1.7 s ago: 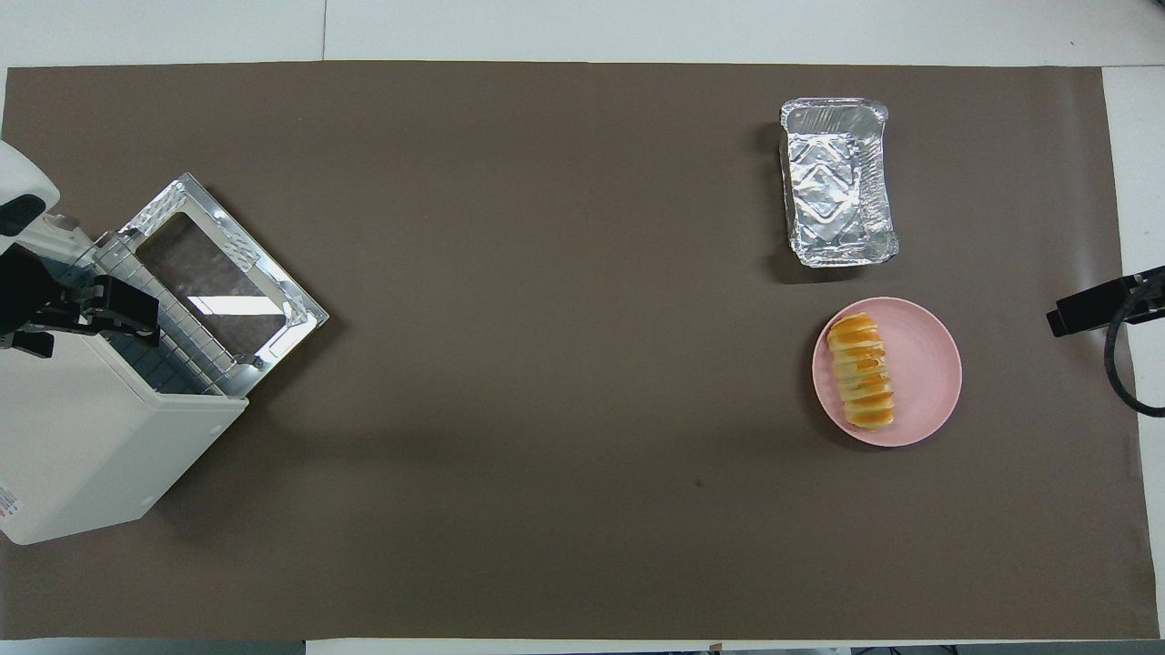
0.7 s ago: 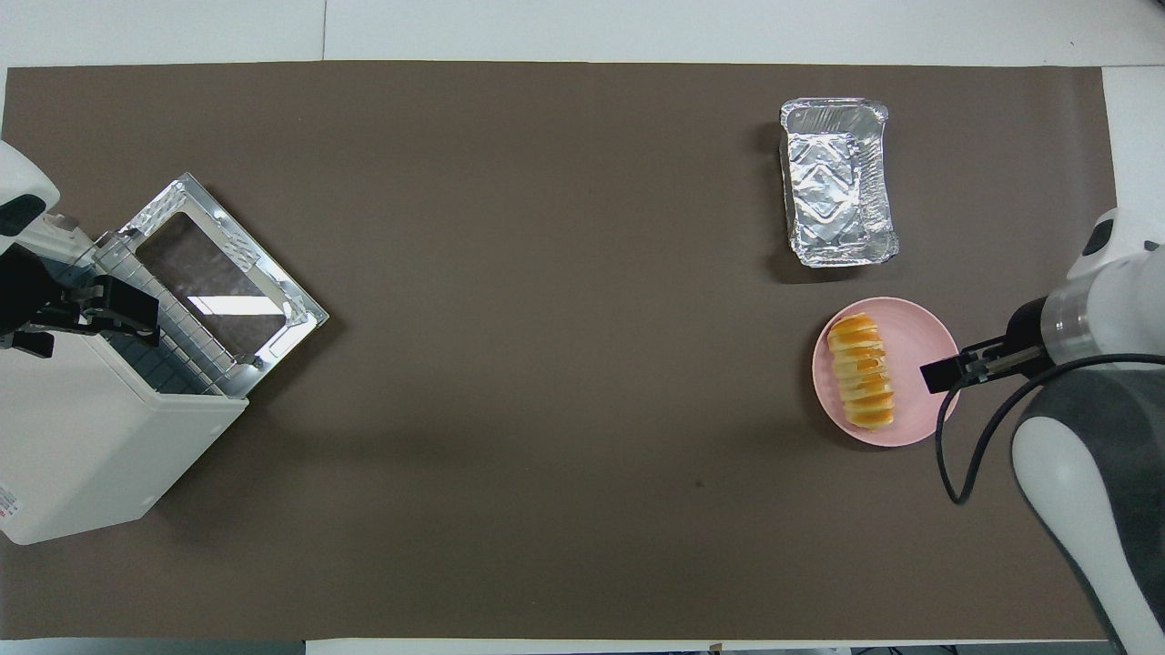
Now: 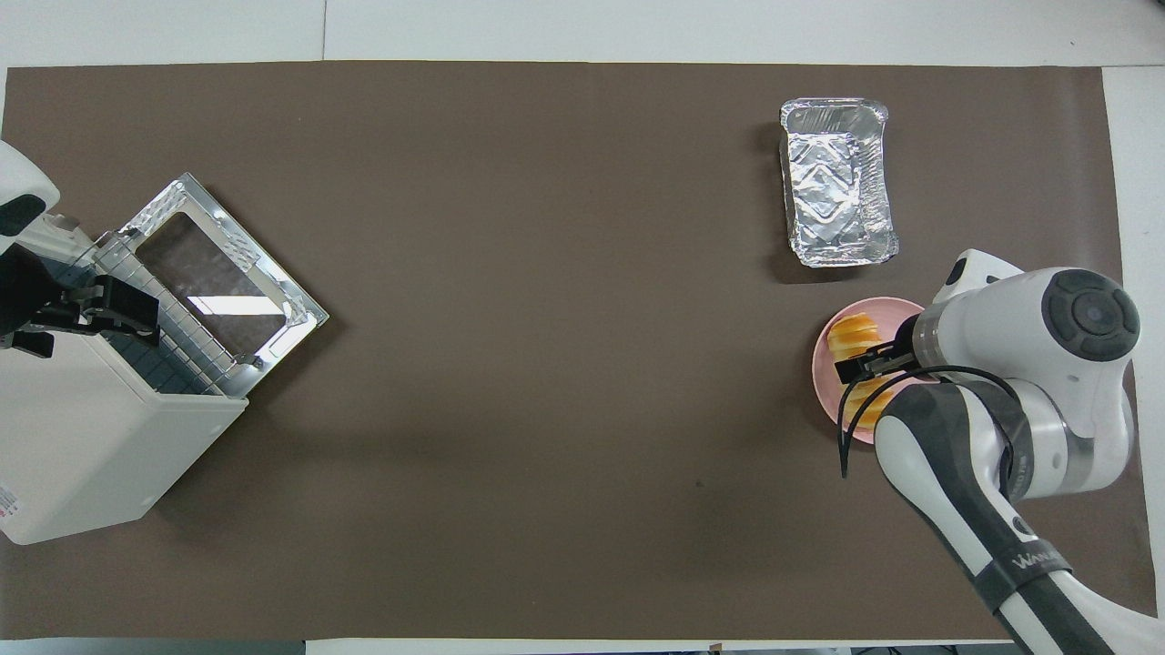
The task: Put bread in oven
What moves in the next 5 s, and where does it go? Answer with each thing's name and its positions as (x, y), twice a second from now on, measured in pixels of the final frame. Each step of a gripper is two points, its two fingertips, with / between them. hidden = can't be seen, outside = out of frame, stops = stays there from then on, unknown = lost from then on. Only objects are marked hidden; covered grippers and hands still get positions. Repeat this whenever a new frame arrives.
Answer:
golden bread roll: (861, 371) (861, 371) (860, 371) (867, 364) (888, 327) (905, 254) (864, 198) (835, 183) stops
robot's right gripper: (895, 339)/(833, 361) (882, 337)/(822, 359) (866, 342)/(830, 354) (857, 344)/(844, 348) (895, 300)/(886, 303) (897, 209)/(888, 212) (851, 162)/(844, 165) (835, 154)/(827, 156) (867, 153)/(814, 163) (914, 150)/(852, 164) (895, 173)/(861, 182)

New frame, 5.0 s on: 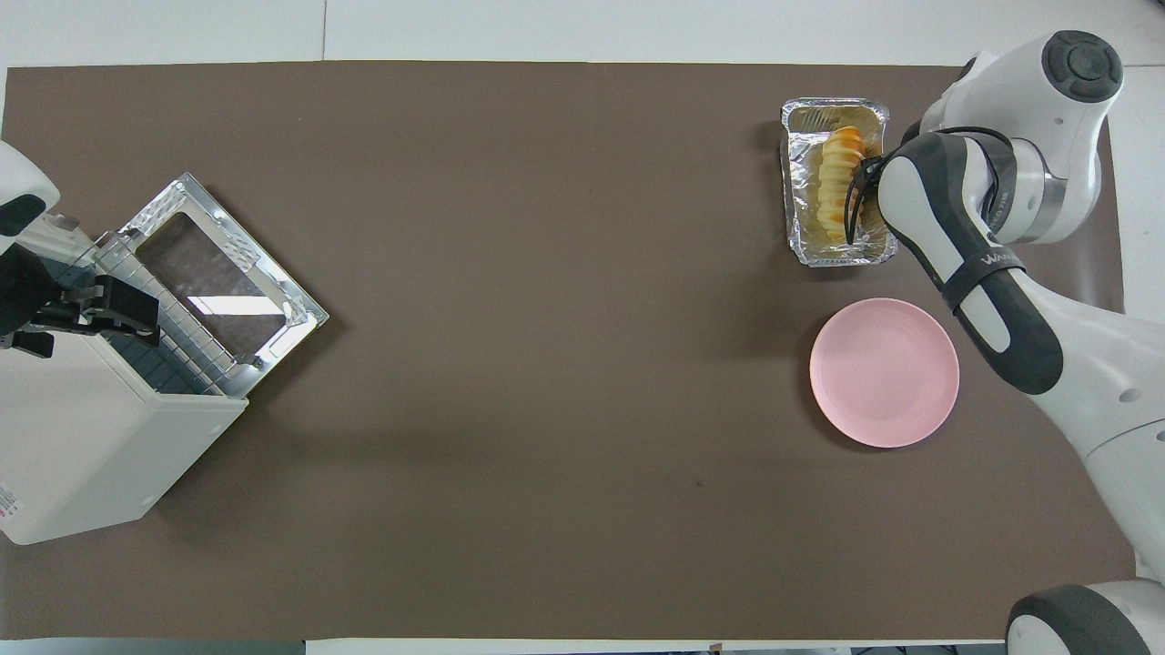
golden bread roll: (837, 182) (835, 188) (802, 190) (696, 207) (589, 249) (553, 283) stops
aluminium foil tray: (837, 182) (840, 191) (806, 192) (693, 208) (581, 252) (546, 285) (553, 291) stops
robot's left gripper: (146, 334)/(46, 345) (146, 334)/(46, 345) (146, 334)/(46, 345) (146, 334)/(46, 345) (146, 334)/(46, 345) (146, 334)/(46, 345) (154, 327)/(54, 337) (313, 265)/(227, 281) (577, 273)/(506, 279) (607, 275)/(541, 277) (634, 298)/(569, 301)
robot's right gripper: (894, 174)/(863, 182) (877, 181)/(875, 181) (858, 179)/(857, 180) (659, 221)/(658, 221) (588, 267)/(587, 267) (595, 284)/(594, 284) (625, 285)/(581, 281) (796, 219)/(721, 211) (945, 227)/(868, 238) (1055, 289)/(963, 307) (1093, 313)/(998, 331)

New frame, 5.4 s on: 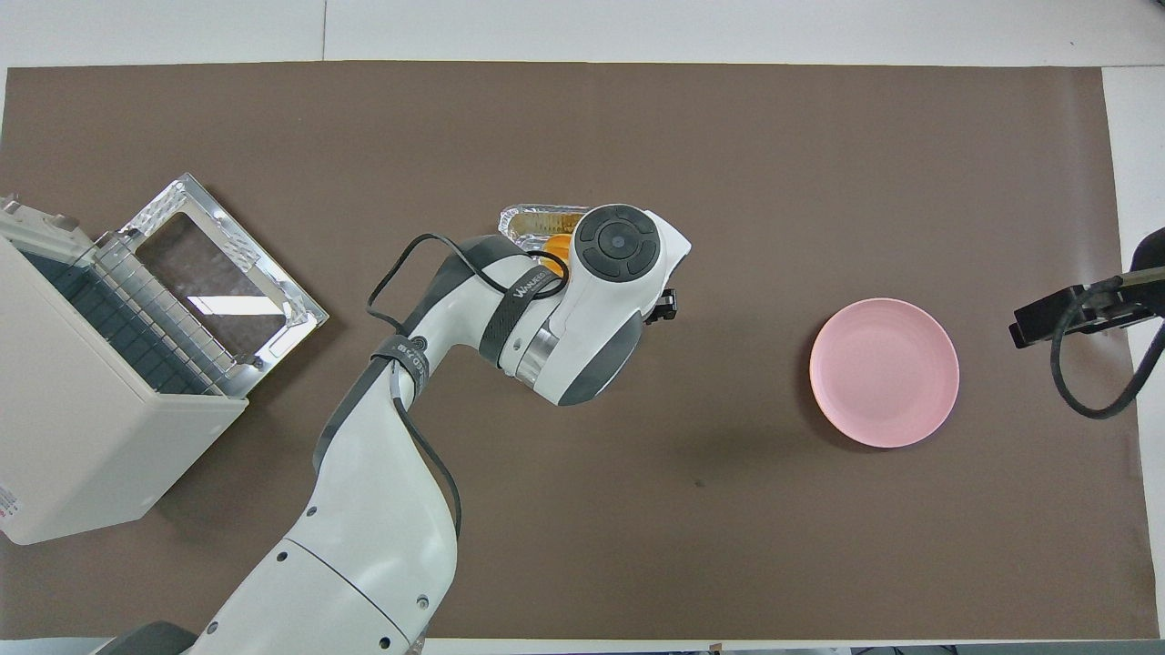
golden bread roll: (559, 289) (559, 289) (501, 295) (353, 265) (201, 265) (132, 291) (115, 305) (120, 309) (117, 317) stops
aluminium foil tray: (553, 291) (553, 291) (496, 298) (346, 270) (192, 272) (122, 294) (107, 304) (111, 307) (106, 314) (102, 319) (111, 315)
robot's left gripper: (644, 313)/(584, 318) (602, 308)/(588, 310) (550, 308)/(550, 308) (325, 234)/(324, 235) (212, 248)/(211, 249) (178, 266)/(177, 267) (157, 284)/(156, 285) (169, 282)/(168, 283) (173, 299)/(172, 300) (152, 304)/(151, 304) (168, 288)/(138, 307)

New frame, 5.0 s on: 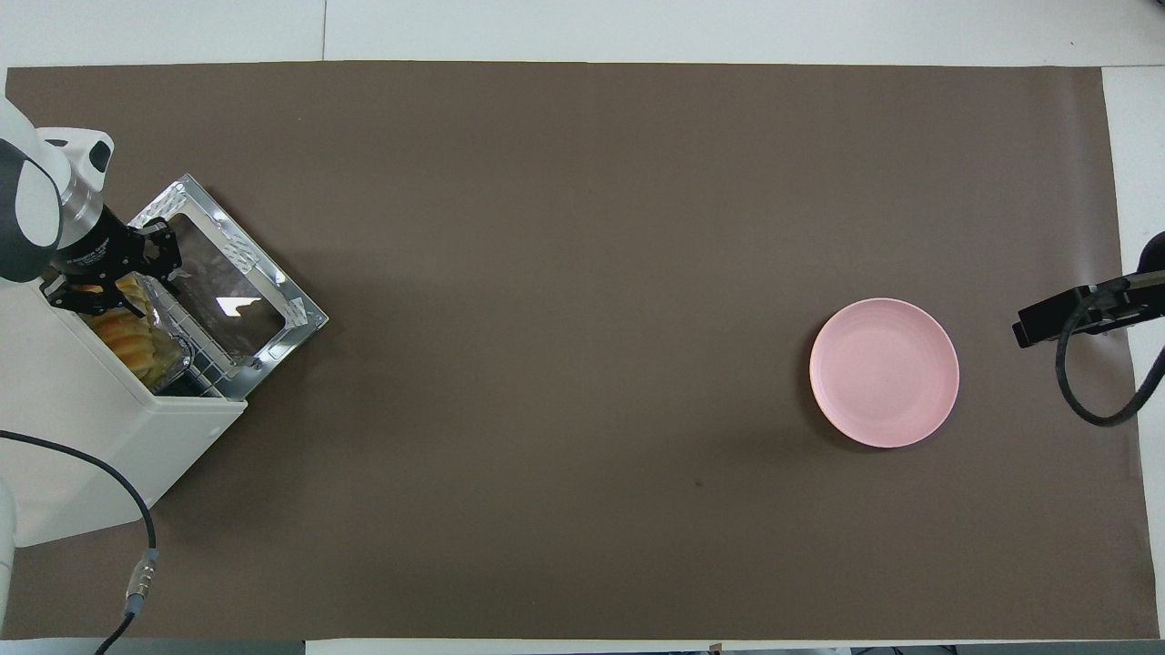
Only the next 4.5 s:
robot's left gripper: (167, 290)/(139, 307) (166, 228)/(96, 270) (119, 268)/(32, 290) (100, 307)/(14, 322) (106, 305)/(13, 317) (119, 336)/(21, 348) (146, 350)/(53, 361) (163, 347)/(72, 356) (155, 336)/(61, 342) (140, 322)/(43, 325)

